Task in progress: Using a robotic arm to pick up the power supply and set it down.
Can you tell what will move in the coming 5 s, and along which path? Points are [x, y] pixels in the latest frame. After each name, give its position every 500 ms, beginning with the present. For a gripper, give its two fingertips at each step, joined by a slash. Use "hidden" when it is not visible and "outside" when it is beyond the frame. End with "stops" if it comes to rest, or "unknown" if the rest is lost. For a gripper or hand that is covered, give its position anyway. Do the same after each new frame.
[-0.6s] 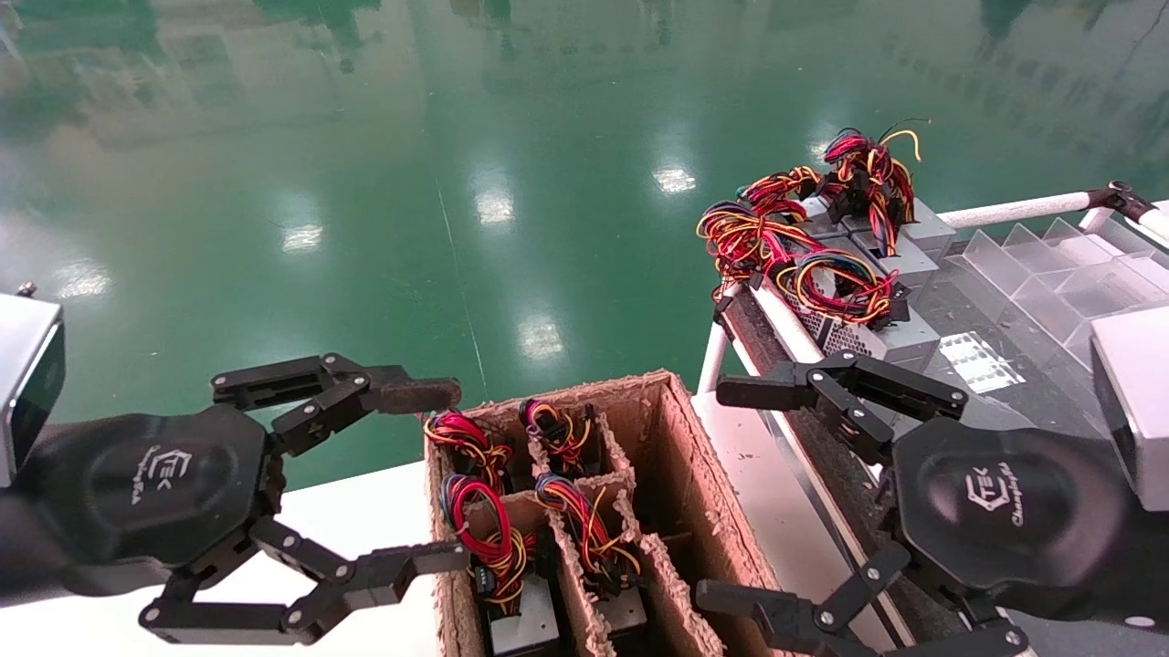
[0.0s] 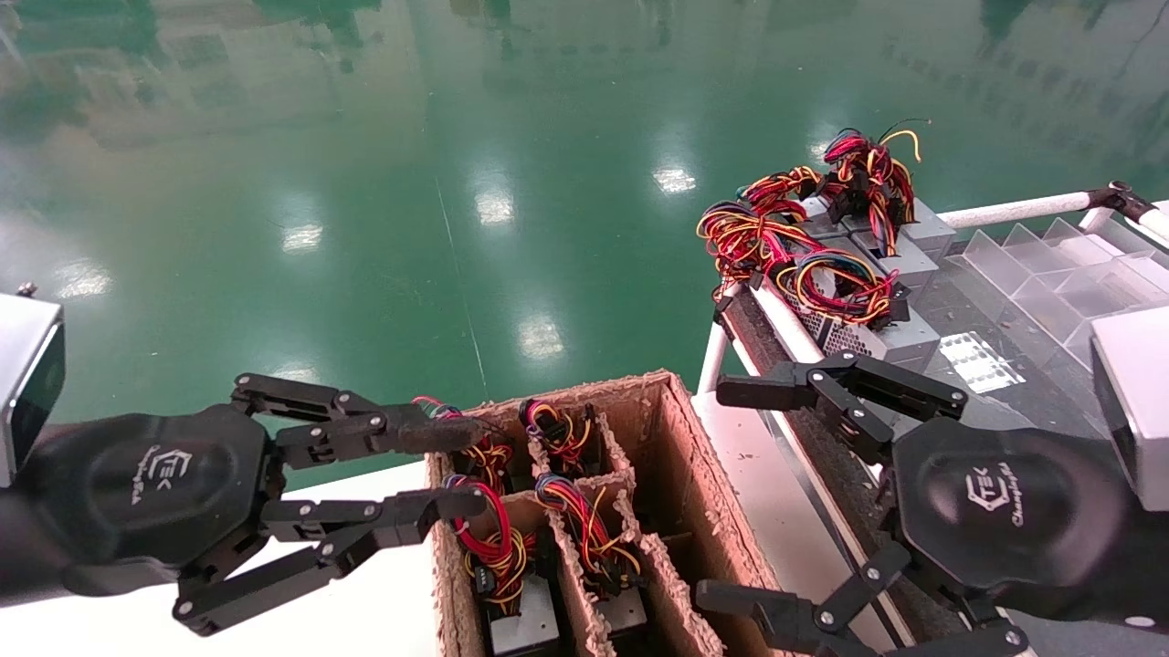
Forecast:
grey power supply with coloured cables: [605, 582] [605, 582] [605, 582] [605, 582] [605, 582] [605, 582] [605, 582] [606, 582] [625, 516] [709, 370] [876, 374]
robot's left gripper: [476, 514]/[476, 425] [483, 479]/[483, 455] [484, 473]/[484, 460] [482, 492]/[481, 443] [467, 538]/[468, 408] [447, 573]/[452, 385] [442, 581]/[447, 381] stops
robot's right gripper: [705, 592]/[715, 428] [705, 592]/[715, 428] [710, 543]/[728, 416] [633, 521]/[662, 440] [567, 565]/[595, 488] [556, 567]/[579, 508] [545, 538]/[556, 512] [551, 514]/[555, 507] [595, 401]/[597, 395] [748, 204]/[750, 198] [1001, 132]/[1004, 128]

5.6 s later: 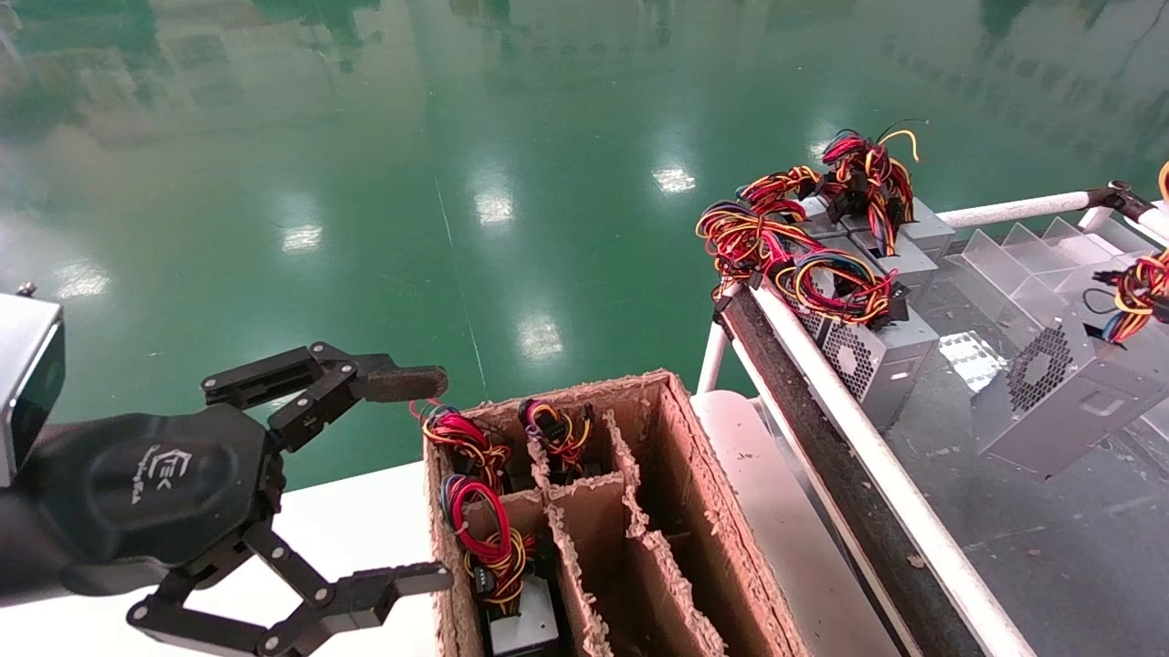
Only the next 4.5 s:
grey power supply with coloured cables: [1078, 378] [1036, 345] [984, 303] [955, 281] stops
robot's right gripper: [1144, 183]/[1149, 181] [1072, 193]/[1077, 191] [1011, 152]/[1016, 151] [957, 141]/[962, 139] [942, 139]/[947, 137] [940, 133]/[946, 131] [933, 145]/[938, 142] [937, 141]/[950, 134] [935, 142]/[973, 123] [945, 71]/[1007, 52]

